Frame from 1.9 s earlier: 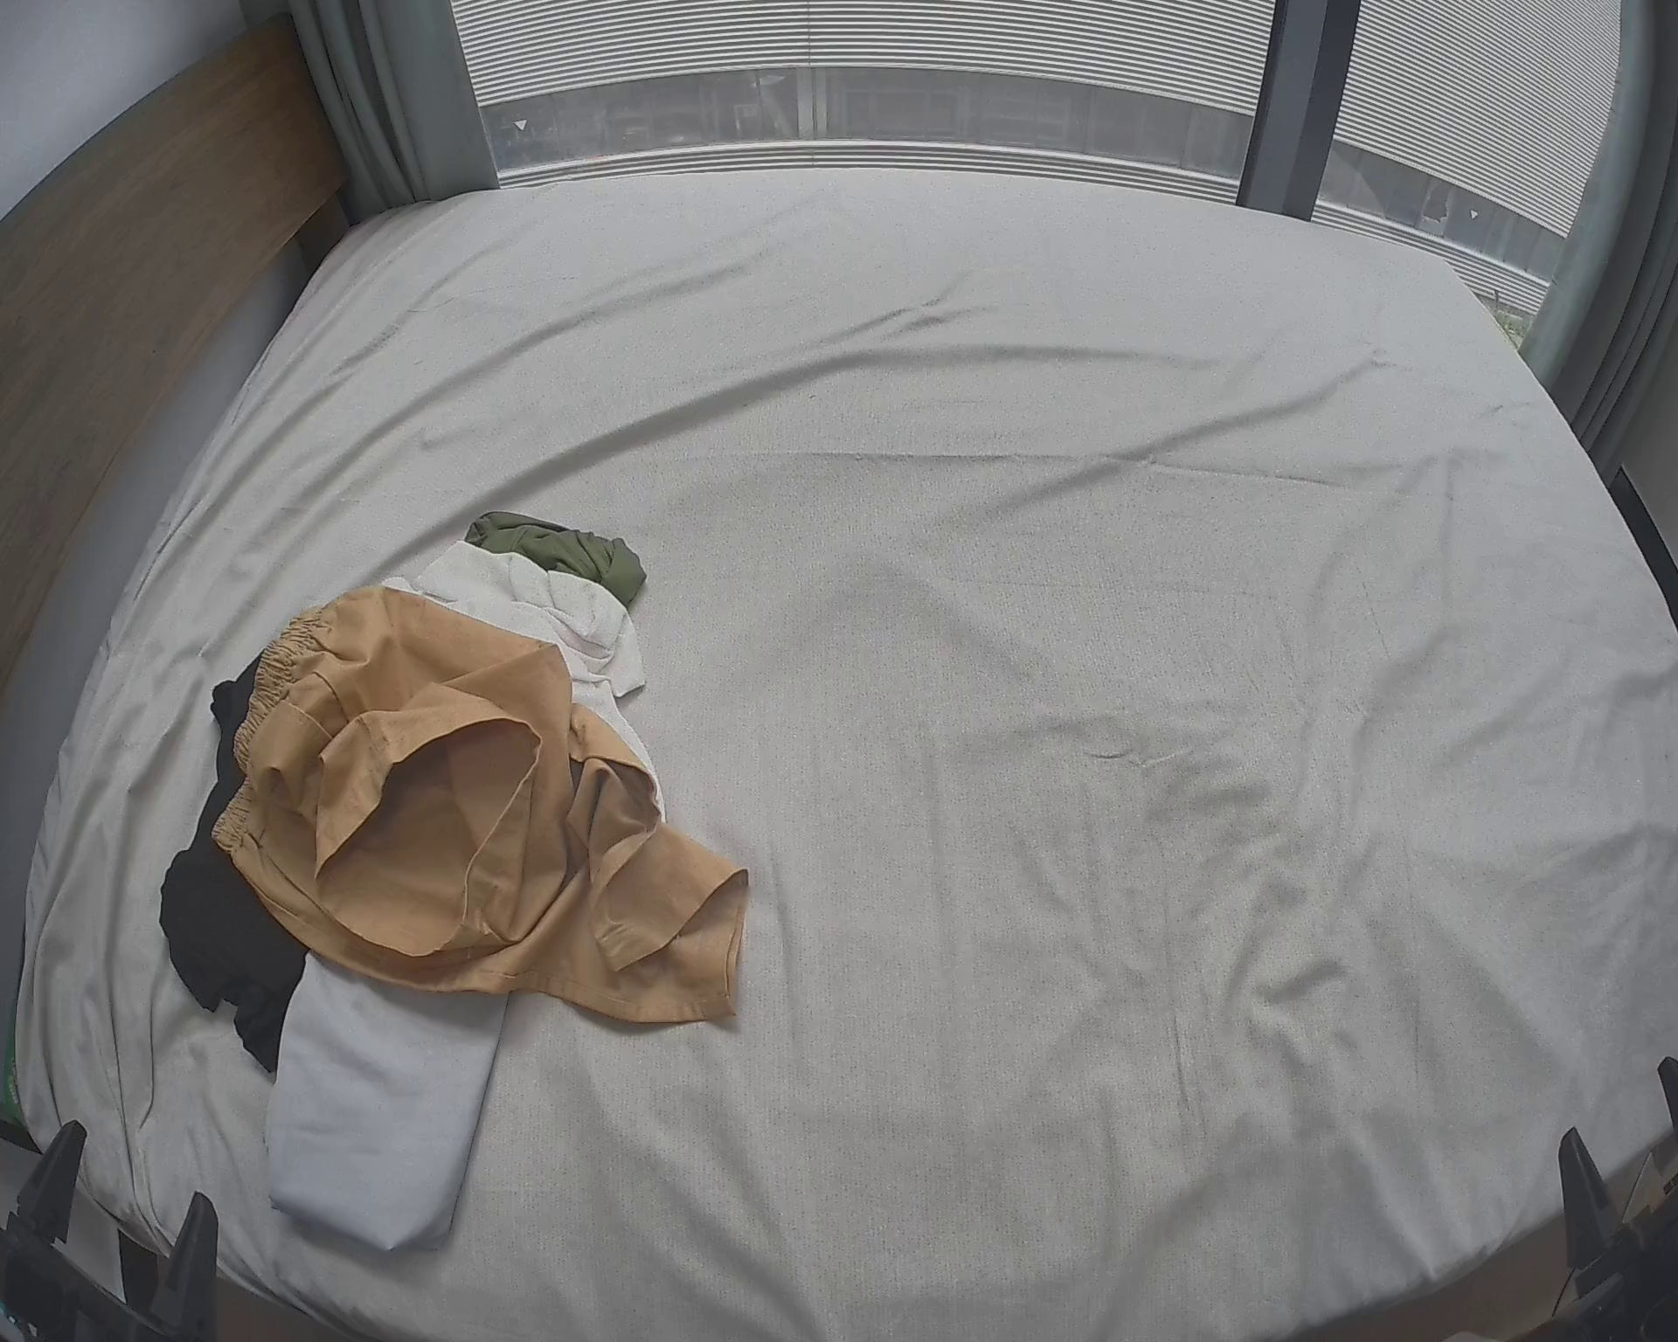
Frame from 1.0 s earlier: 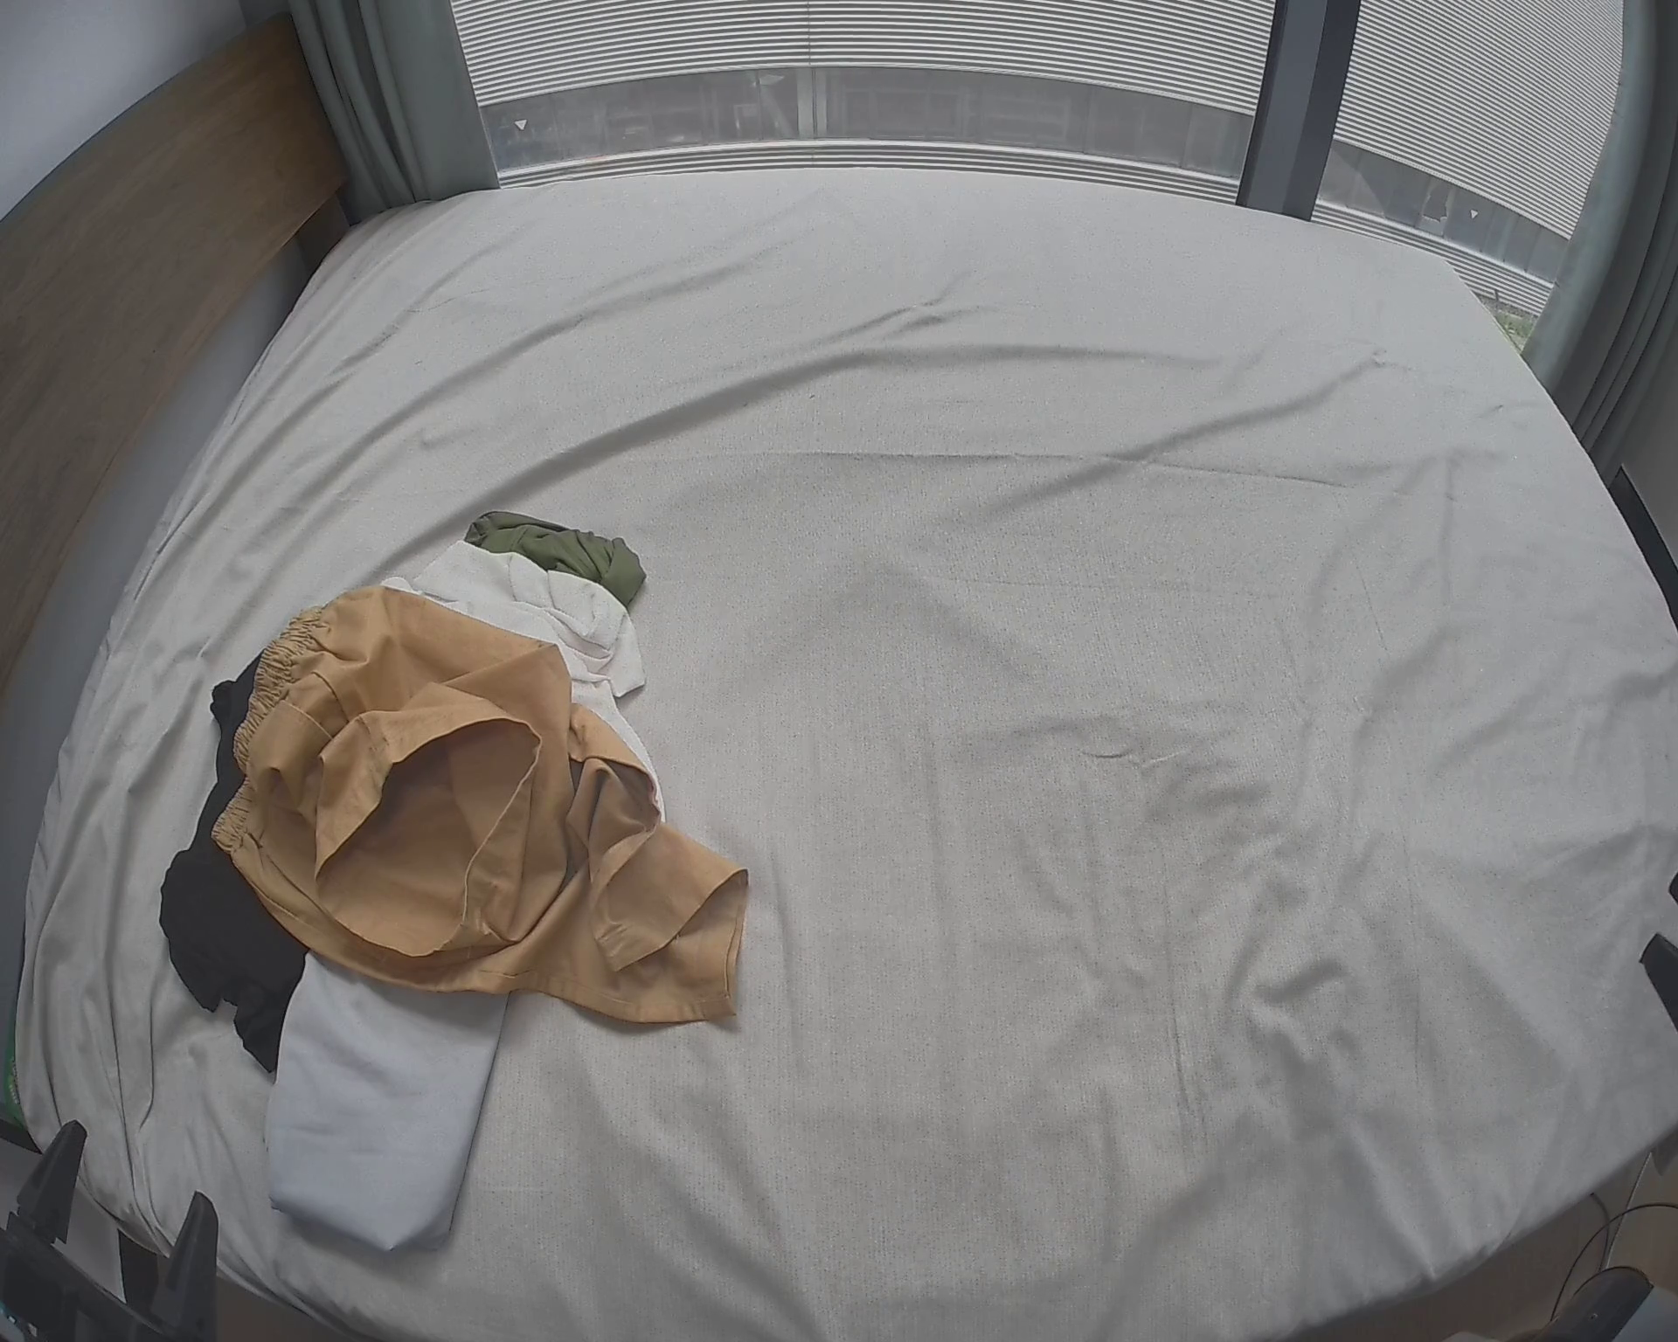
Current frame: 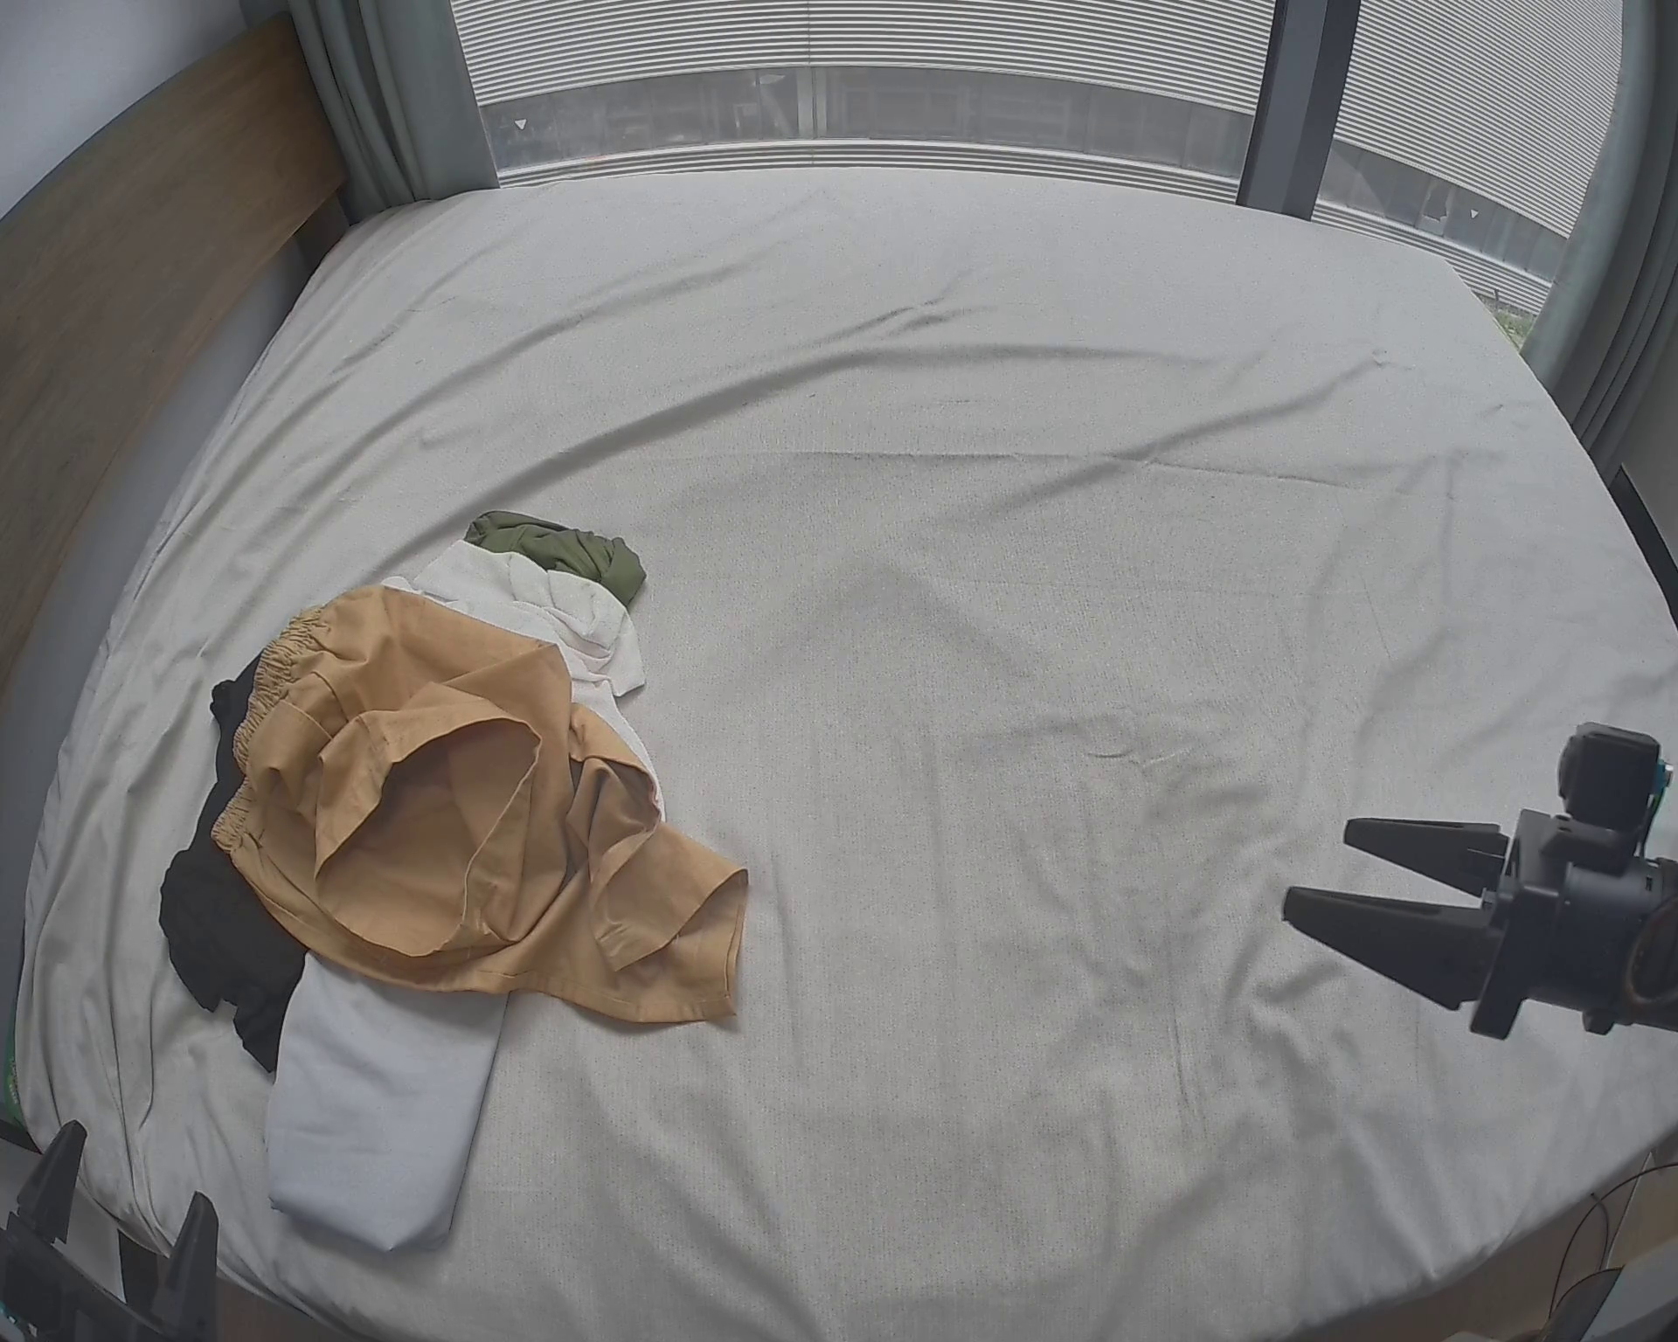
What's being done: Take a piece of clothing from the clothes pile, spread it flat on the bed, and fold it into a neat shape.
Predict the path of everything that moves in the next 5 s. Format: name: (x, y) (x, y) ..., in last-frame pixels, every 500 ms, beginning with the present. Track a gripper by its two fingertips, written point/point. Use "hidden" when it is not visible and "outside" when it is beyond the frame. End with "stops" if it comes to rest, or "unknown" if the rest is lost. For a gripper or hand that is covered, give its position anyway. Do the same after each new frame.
tan drawstring shorts: (459, 813) (459, 813) (459, 813) (459, 813) (459, 813) (459, 813) (459, 813) (467, 819) (505, 843) (568, 862) (622, 884)
robot's right gripper: (1279, 885)/(1341, 818) (1071, 879)/(1164, 815) (880, 908)/(995, 852) (772, 933)/(894, 888) (689, 963)/(809, 931) (645, 1000)/(761, 971) (619, 994)/(719, 974) (688, 1008)/(695, 1007) (766, 1065)/(774, 1063) (848, 1074)/(856, 1073) (918, 1093)/(925, 1091)

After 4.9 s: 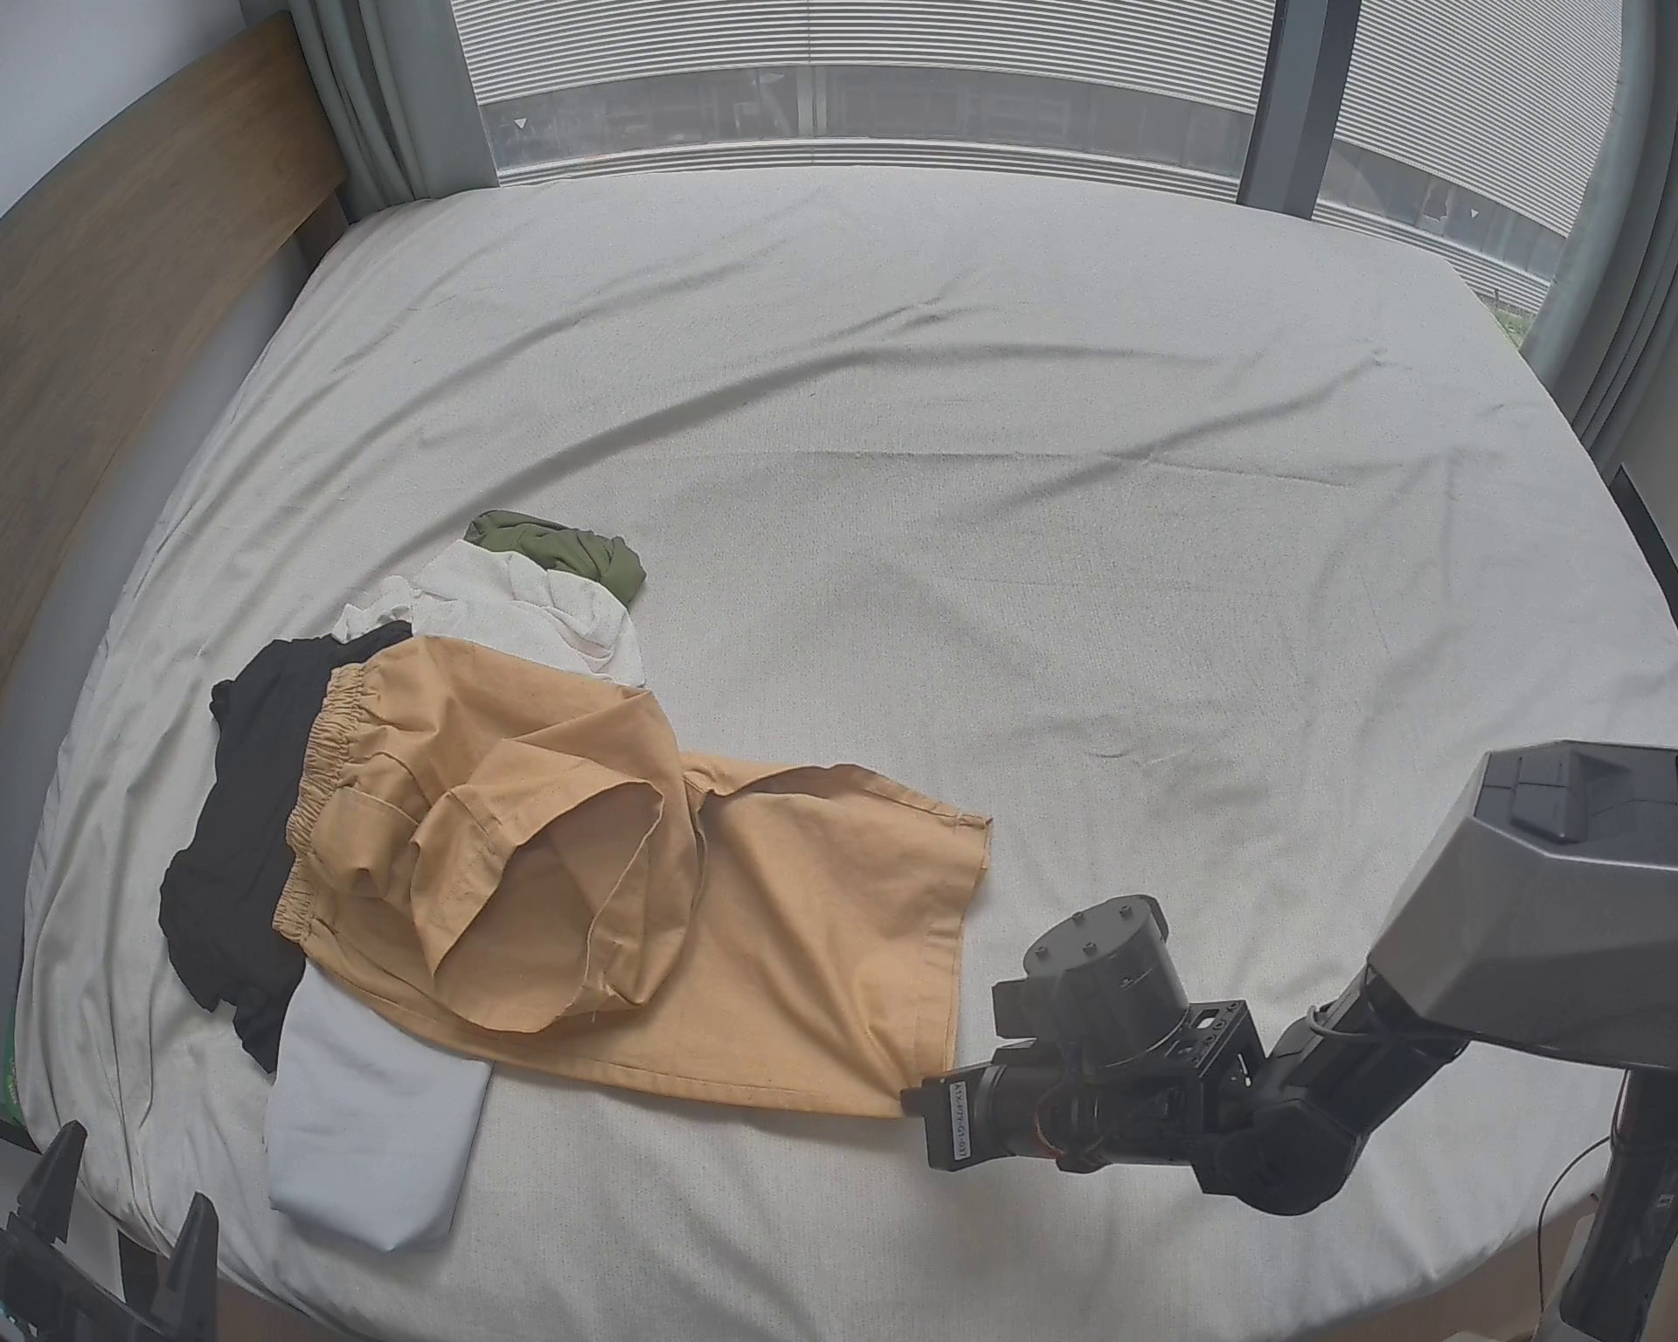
tan drawstring shorts: (616, 881) (648, 899) (711, 943) (785, 985) (842, 1019) (884, 1042) (916, 1059) (922, 1061) stops
robot's right gripper: (909, 1088)/(916, 1086) (950, 1104)/(958, 1102) (1029, 1137)/(1036, 1135) (1129, 1155)/(1135, 1153) (1194, 1177)/(1201, 1175) (1244, 1170)/(1250, 1169) (1267, 1185)/(1273, 1184) (1269, 1186)/(1275, 1185) (1241, 1186)/(1303, 1173) (1196, 1110)/(1297, 1078) (1109, 1119)/(1209, 1064)

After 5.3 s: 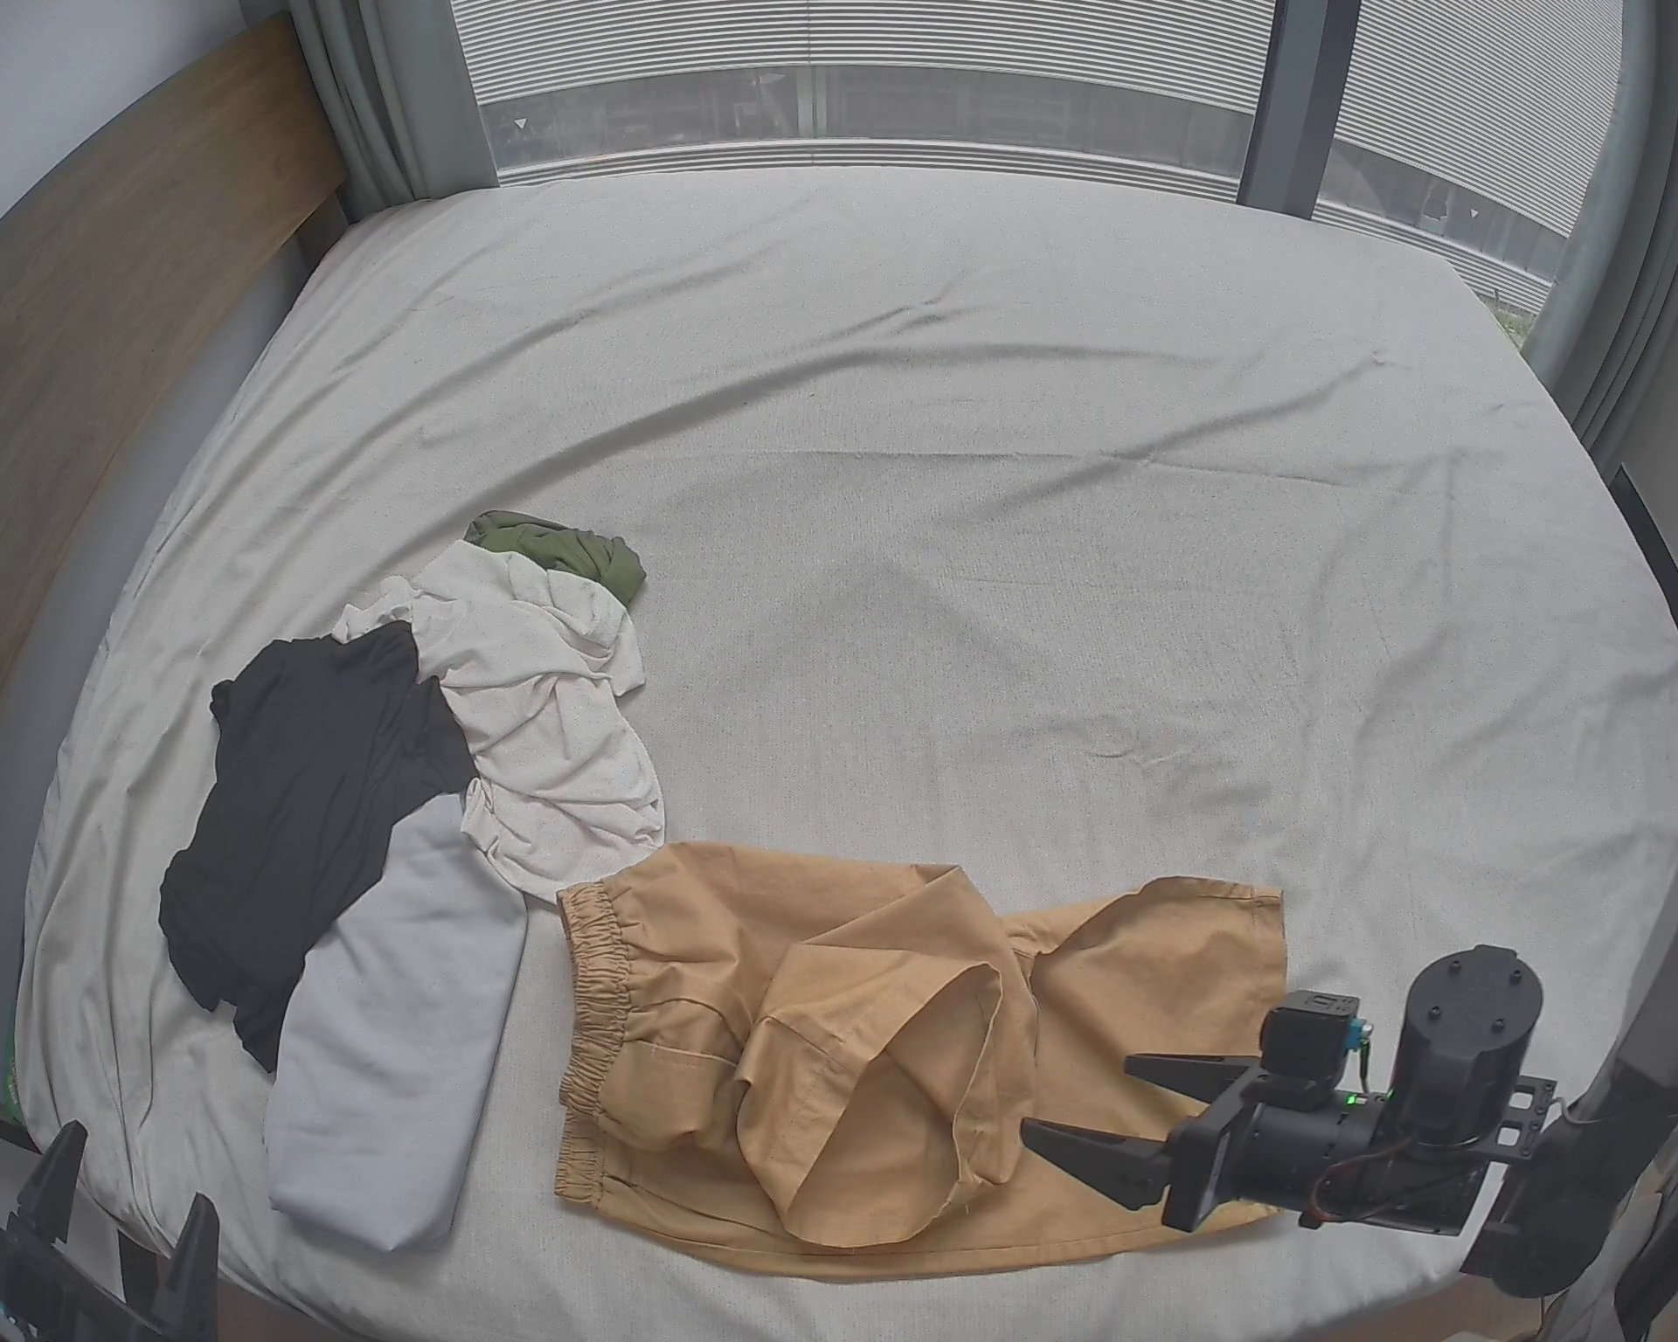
robot's left gripper: (81, 1124)/(200, 1196) (81, 1124)/(200, 1196) (81, 1124)/(200, 1196) (81, 1124)/(200, 1196) (81, 1124)/(200, 1196) outside/(47, 1101) (60, 959)/(97, 1053) (175, 879)/(219, 943) (266, 815)/(313, 857) (357, 897)/(421, 936) (421, 999)/(482, 1029)
robot's right gripper: (1016, 1118)/(1120, 1055) (881, 1138)/(989, 1071) (783, 1114)/(895, 1056) (729, 1080)/(843, 1031) (777, 1044)/(794, 1037) (822, 1026)/(828, 1024) (928, 998)/(933, 996) (1018, 996)/(1022, 994) (1111, 961)/(1113, 959) (1192, 930)/(1193, 928) (1208, 929)/(1209, 928)

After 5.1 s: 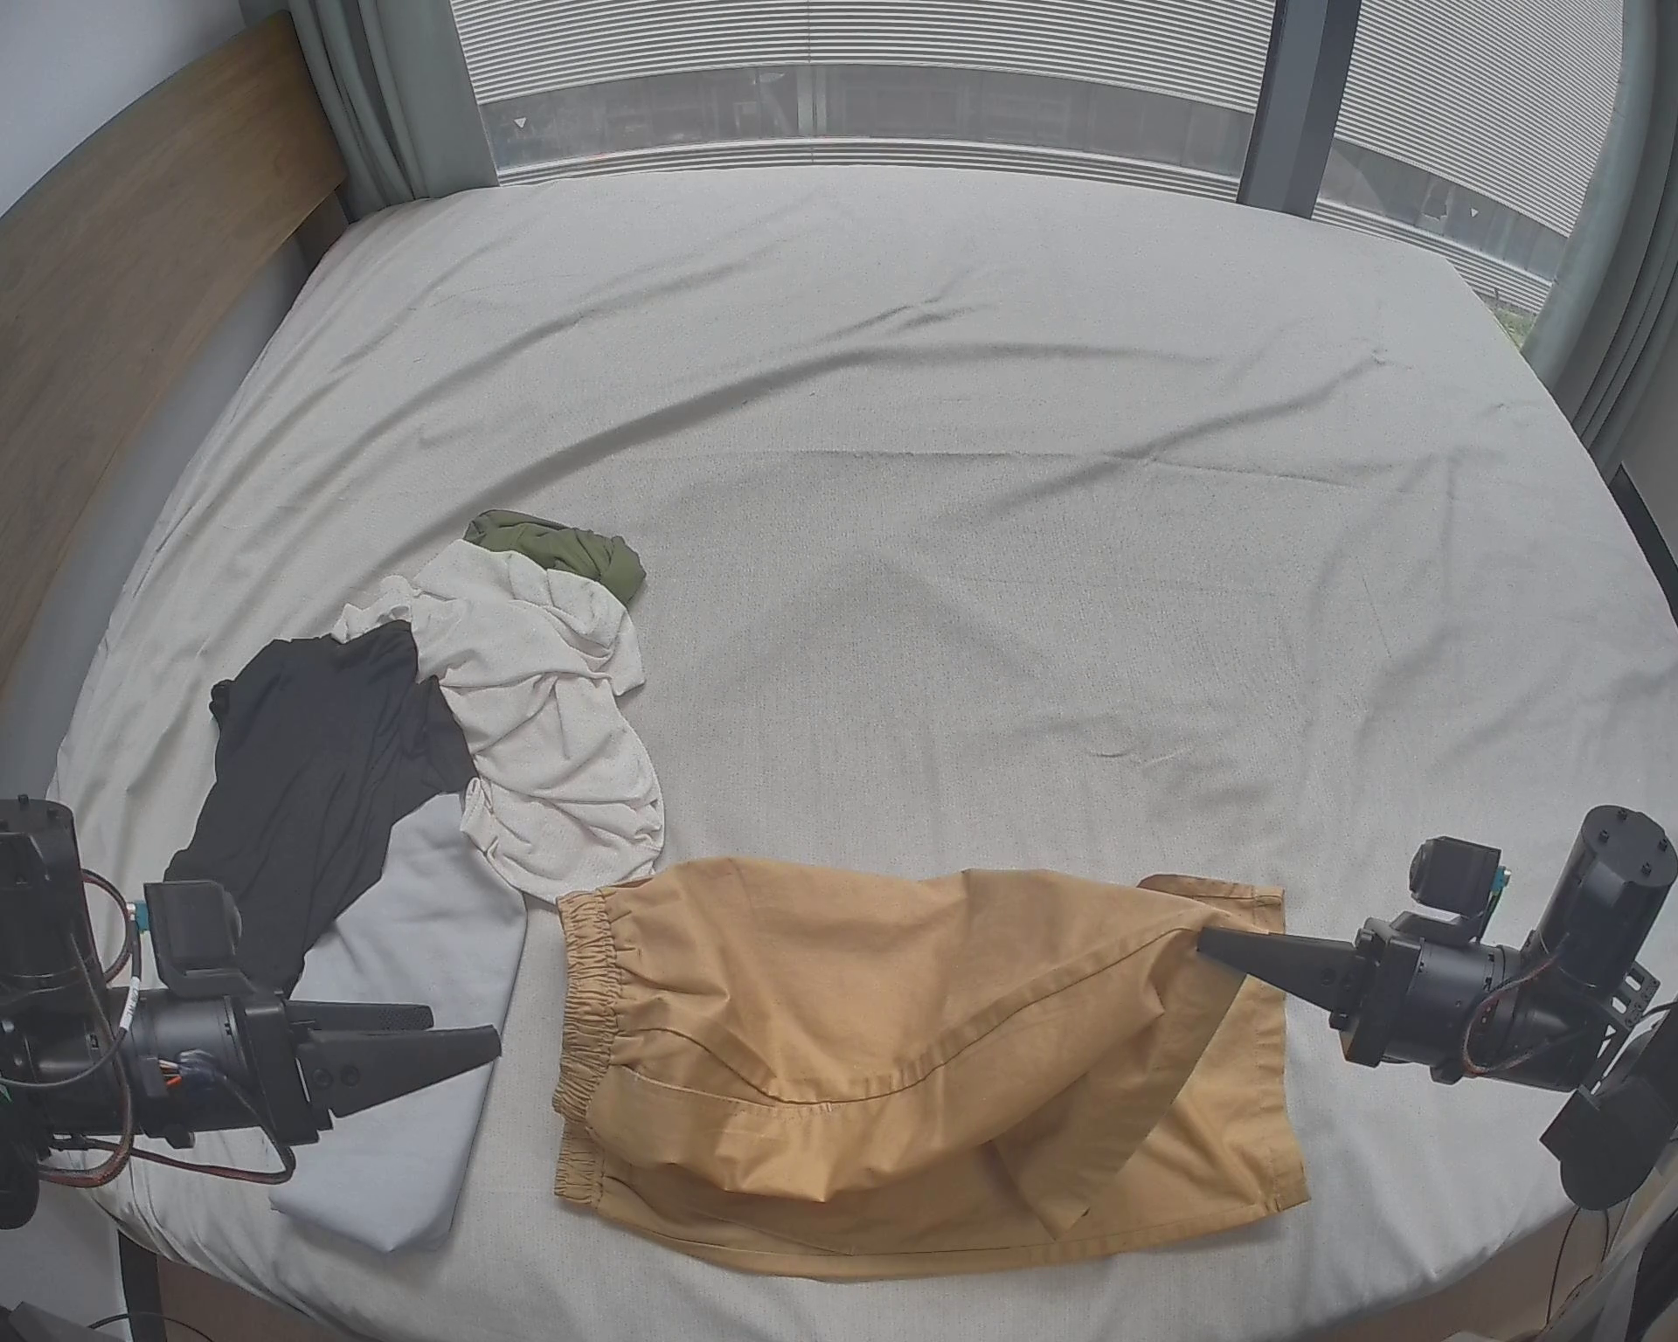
robot's left gripper: (430, 1015)/(491, 1043) (485, 1040)/(546, 1065) (507, 1002)/(581, 1020) (551, 1019)/(631, 1036) (611, 1031)/(691, 1053) (647, 1027)/(726, 1051) (656, 1059)/(728, 1086) (683, 1078)/(688, 1080) (660, 1059)/(735, 1095) (667, 1099)/(720, 1131) (691, 1094)/(696, 1096)
robot's right gripper: (1208, 929)/(1209, 928) (1213, 922)/(1215, 921) (1224, 912)/(1225, 911) (1237, 897)/(1238, 896) (1238, 898)/(1238, 897) (1237, 899)/(1237, 898) (1236, 900)/(1236, 898) (1241, 867)/(1241, 867) (1251, 841)/(1251, 841) stops

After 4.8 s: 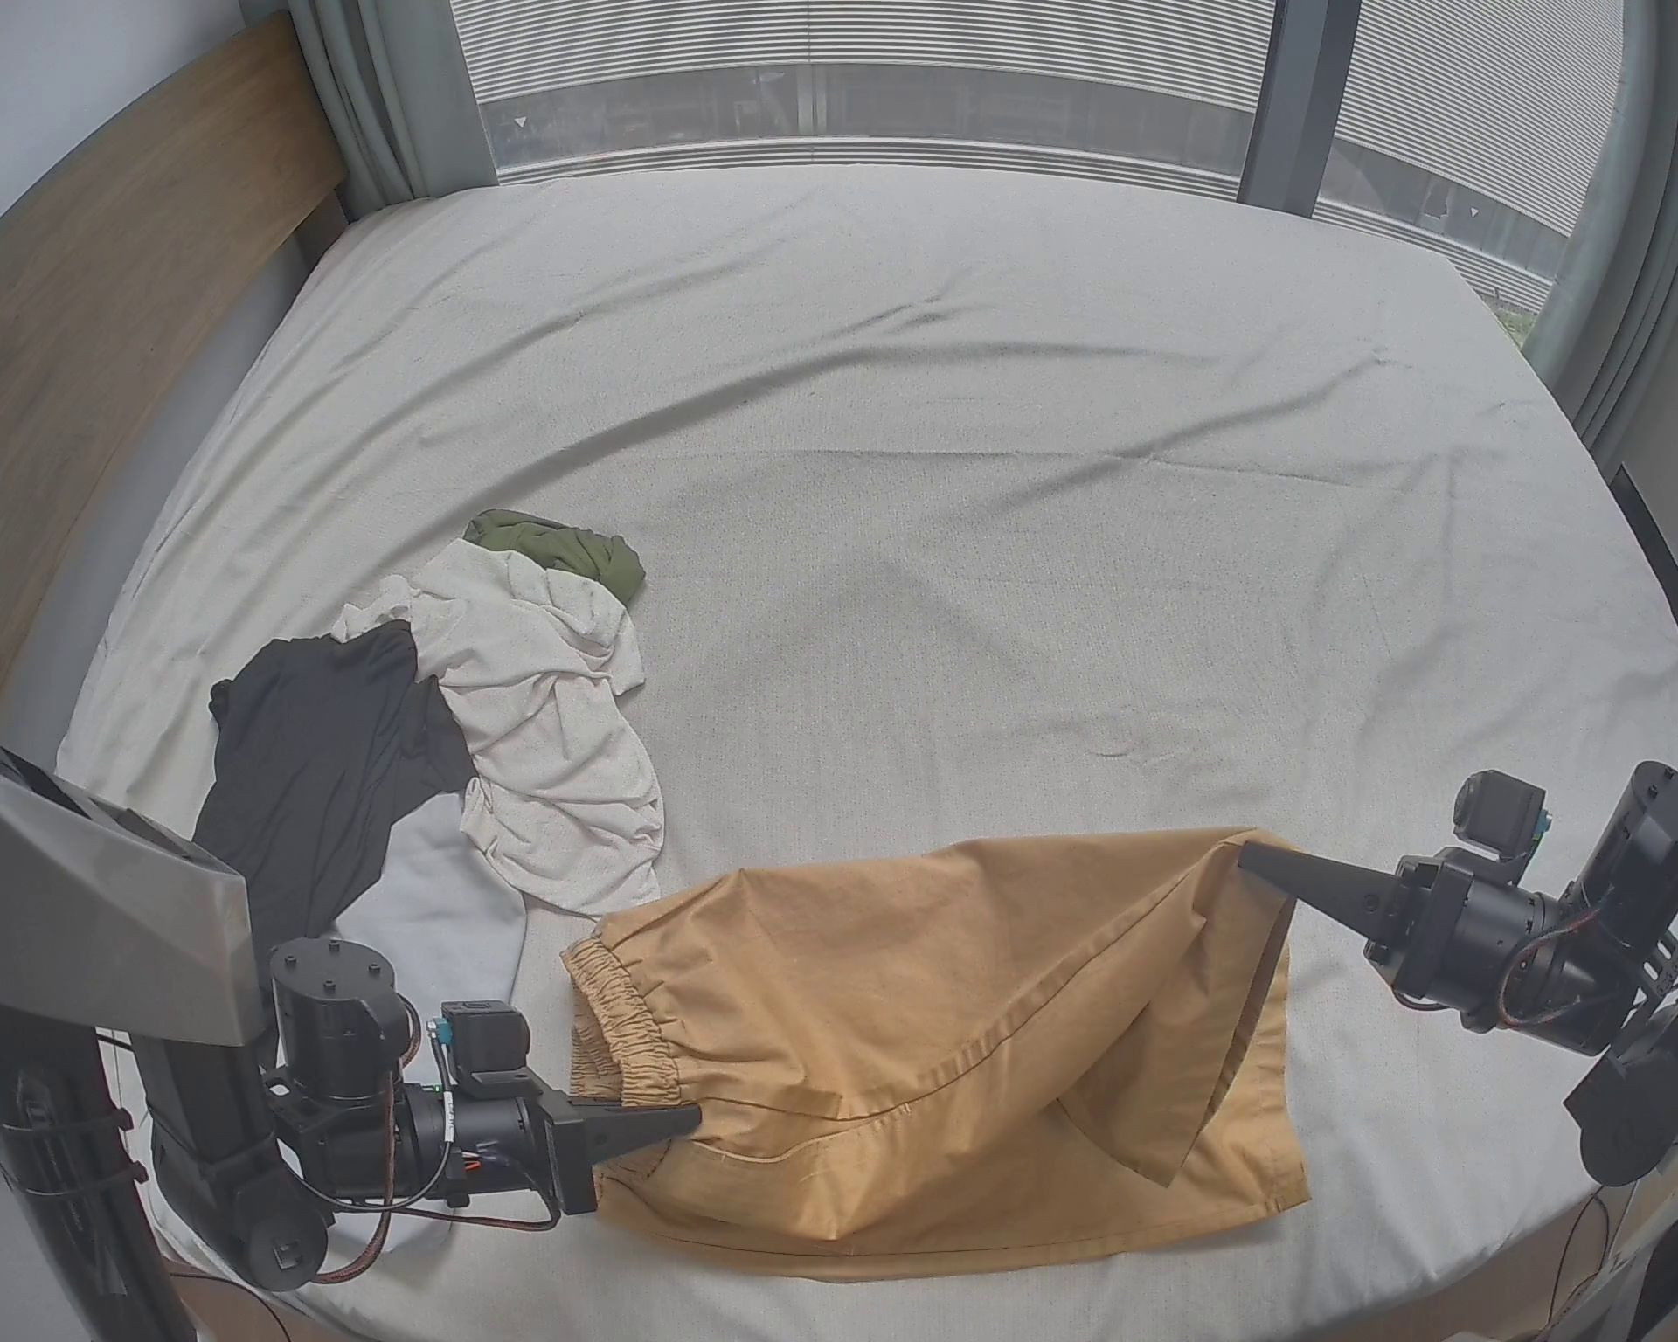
tan drawstring shorts: (941, 1051) (937, 1043) (931, 1031) (932, 1022) (926, 1006) (930, 980) (934, 954) (935, 933) (932, 921) (930, 909) (928, 900)
robot's left gripper: (691, 1110)/(695, 1113) (688, 955)/(692, 957) (651, 880)/(655, 882) (652, 851)/(656, 853) (588, 800)/(591, 801) (554, 731)/(557, 730) (543, 705)/(546, 705) (530, 680)/(533, 679) (511, 663)/(513, 661) stops
robot's right gripper: (1251, 842)/(1251, 842) (1256, 838)/(1256, 838) (1269, 821)/(1269, 821) (1279, 807)/(1279, 807) (1291, 775)/(1291, 774) (1342, 707)/(1341, 707) (1378, 660)/(1378, 661) (1405, 638)/(1404, 640) stops

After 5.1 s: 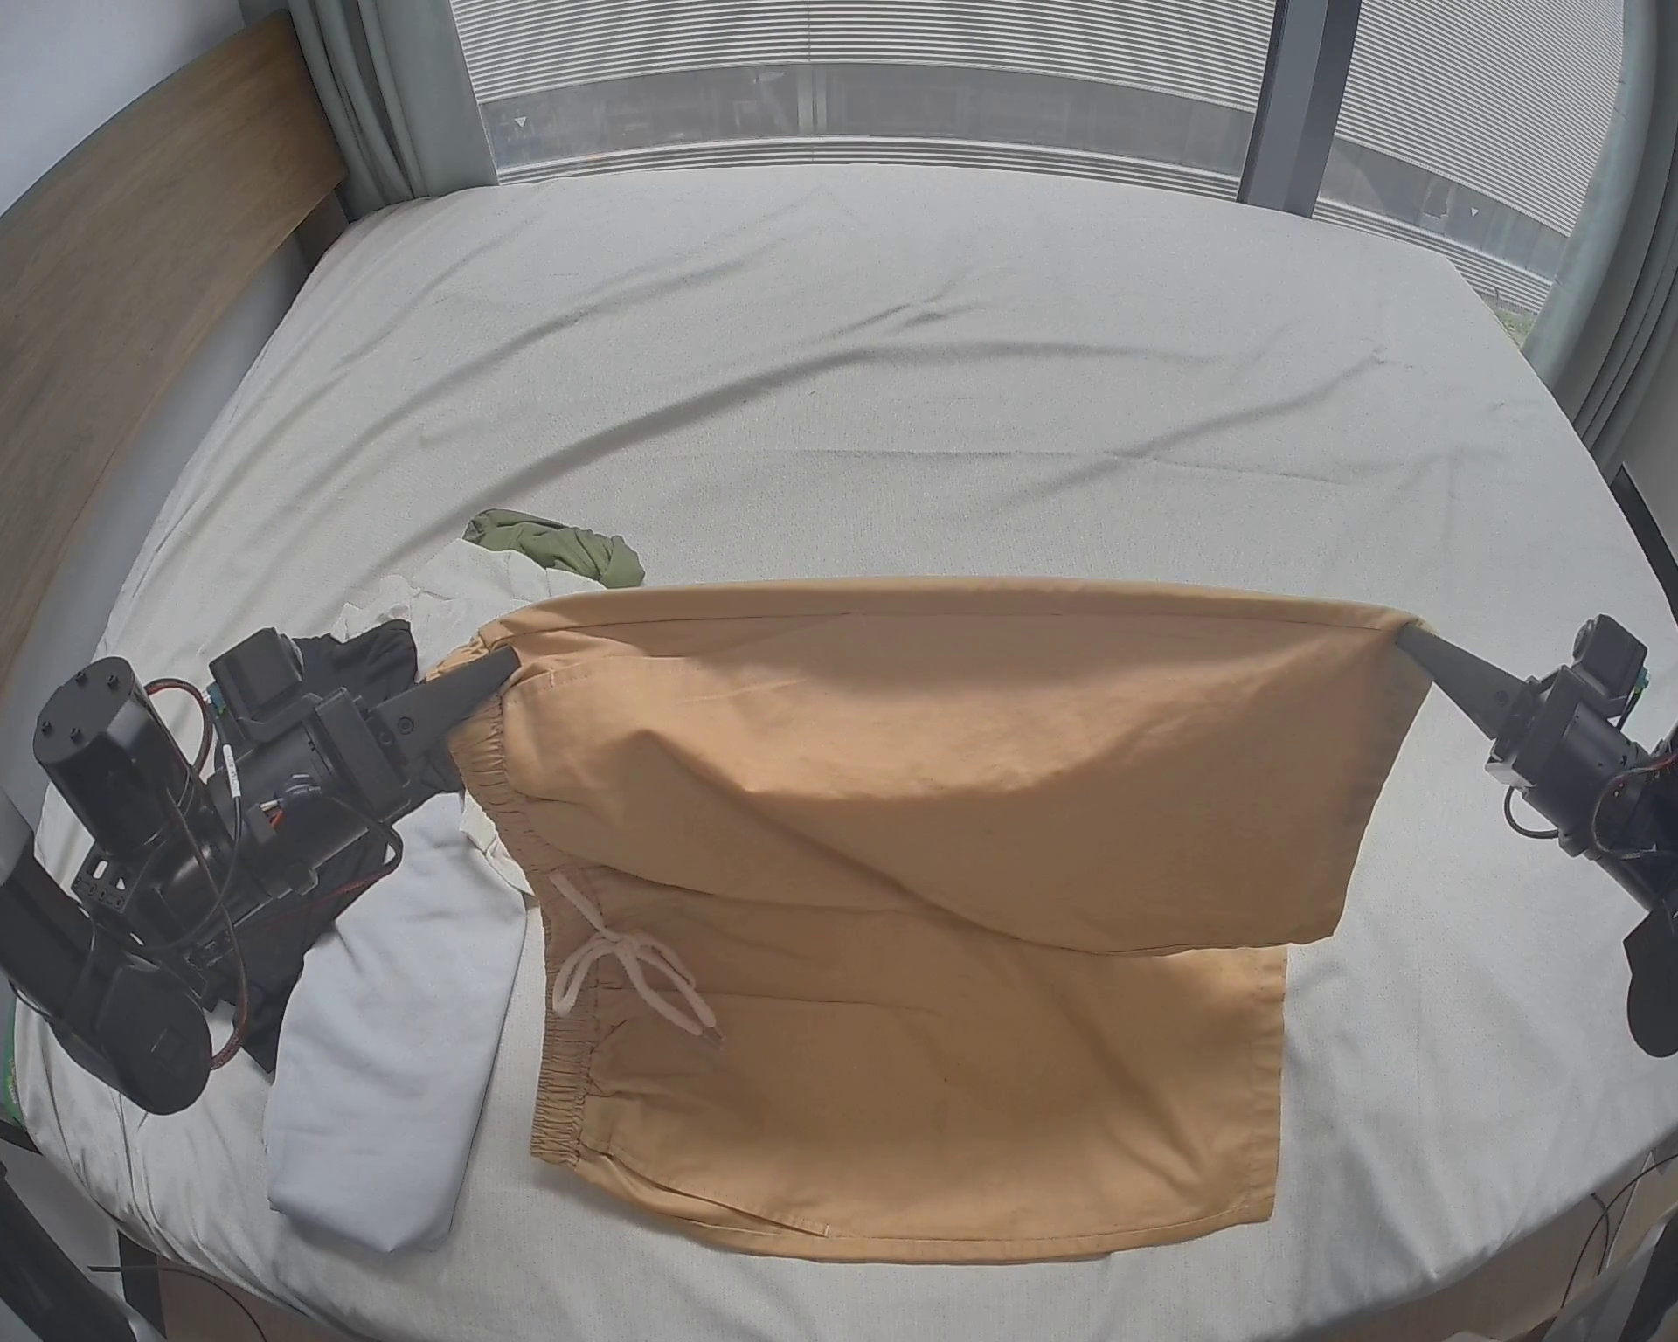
robot's left gripper: (499, 652)/(501, 651) (495, 651)/(497, 650) (499, 631)/(501, 629) (526, 620)/(529, 618) (556, 581)/(560, 579) (573, 589)/(577, 587) (568, 590)/(607, 564) (556, 647)/(617, 598) (484, 710)/(551, 664) (437, 814)/(500, 807) (458, 933)/(523, 940)
robot's right gripper: (1411, 621)/(1411, 623) (1413, 617)/(1413, 618) (1391, 591)/(1392, 593) (1358, 585)/(1359, 586) (1318, 557)/(1318, 559) (1290, 560)/(1290, 562) (1277, 553)/(1291, 572) (1280, 617)/(1308, 640) (1292, 708)/(1326, 717) (1297, 780)/(1336, 777) (1297, 791)/(1337, 787)

